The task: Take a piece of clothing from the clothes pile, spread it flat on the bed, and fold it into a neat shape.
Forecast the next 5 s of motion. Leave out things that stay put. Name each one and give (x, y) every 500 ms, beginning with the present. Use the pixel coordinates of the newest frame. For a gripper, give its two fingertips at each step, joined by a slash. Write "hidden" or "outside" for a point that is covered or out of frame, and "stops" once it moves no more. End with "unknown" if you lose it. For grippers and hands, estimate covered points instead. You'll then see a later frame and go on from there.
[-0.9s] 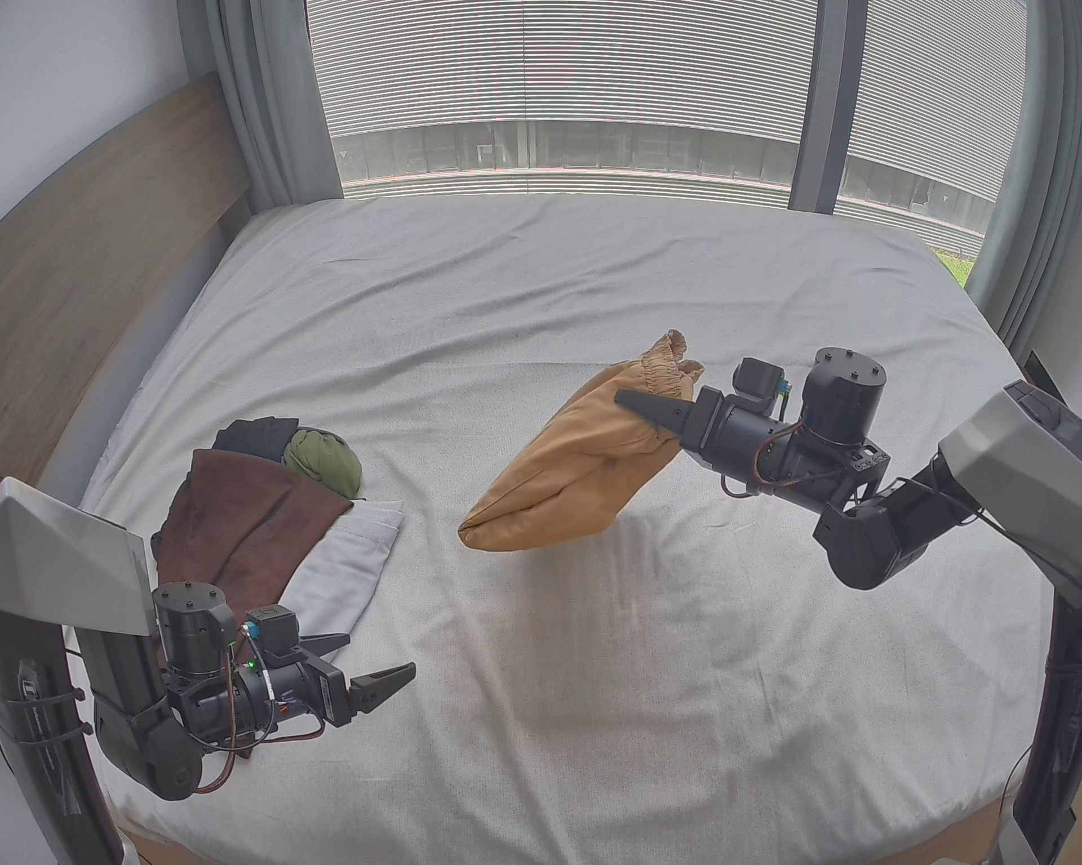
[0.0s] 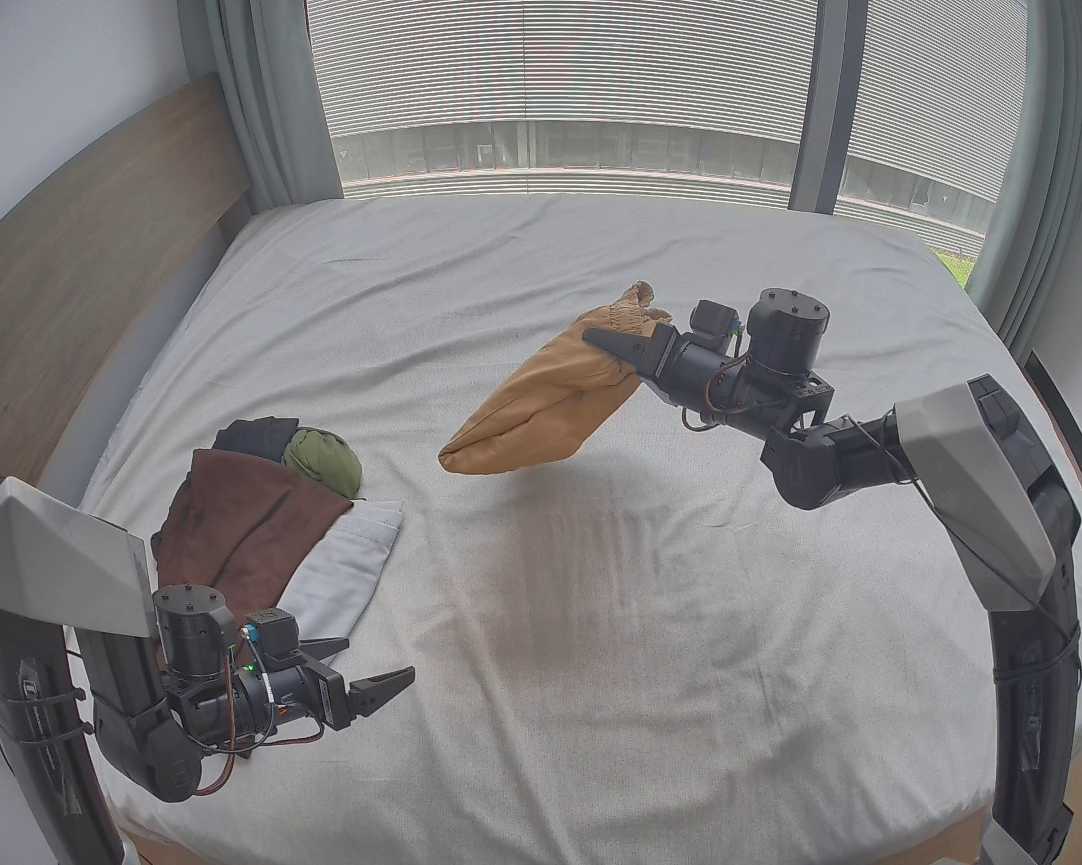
tan shorts: (551, 392) (555, 488) (564, 499) (574, 509) (582, 517) stops
robot's left gripper: (348, 640)/(411, 671) (348, 643)/(410, 674) (348, 641)/(410, 671) (347, 639)/(409, 669) (347, 636)/(409, 666) (344, 633)/(407, 663) (345, 632)/(407, 662) (331, 555)/(388, 575) (243, 512)/(271, 565) (165, 645)/(168, 743) (88, 708)/(95, 837)
robot's right gripper: (589, 332)/(597, 339) (588, 444)/(597, 449) (626, 506)/(635, 510) (624, 525)/(654, 535) (685, 452)/(718, 470) (602, 482)/(641, 493) (616, 520)/(656, 526) (678, 422)/(718, 427) (926, 387)/(950, 376) outside outside

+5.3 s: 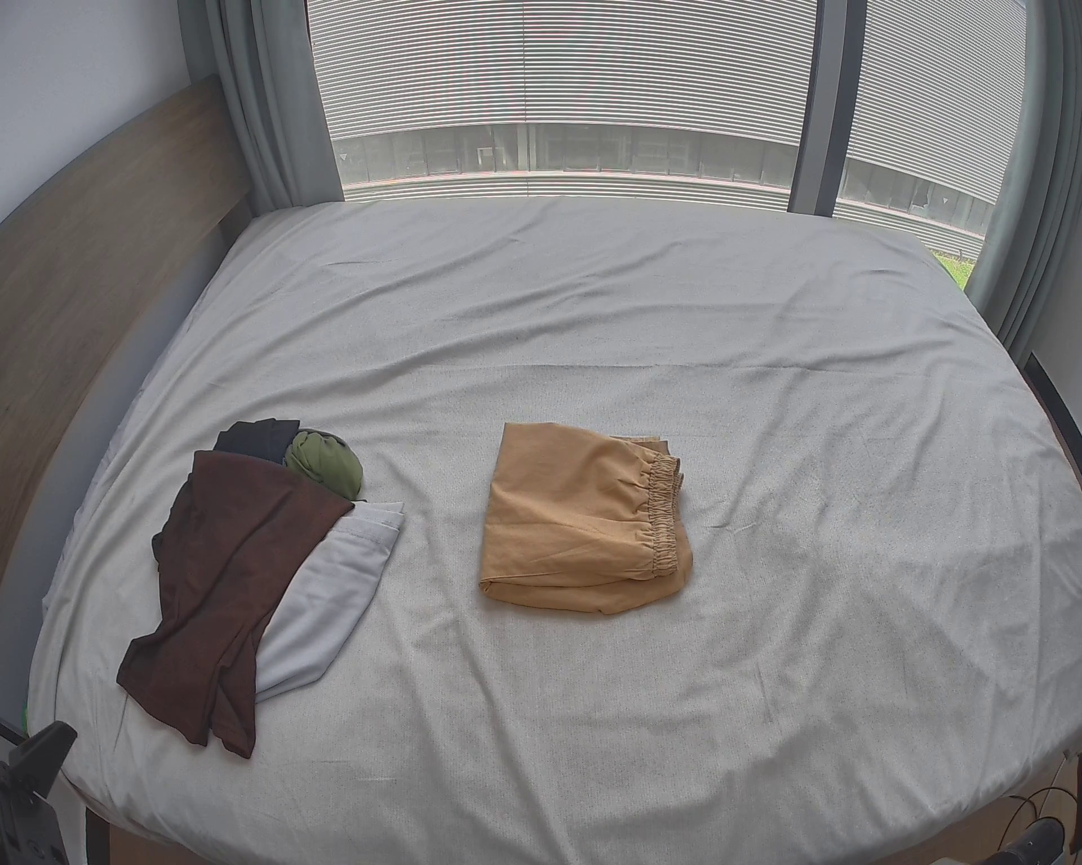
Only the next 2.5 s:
robot's left gripper: (65, 725)/outside (67, 720)/(132, 831) (47, 715)/(120, 766) (32, 715)/(105, 751) (49, 728)/(126, 769) (50, 724)/(127, 769)
robot's right gripper: outside (1079, 681)/outside (1044, 698)/outside (1046, 696)/outside (1033, 709)/outside (1021, 721)/(1077, 681)

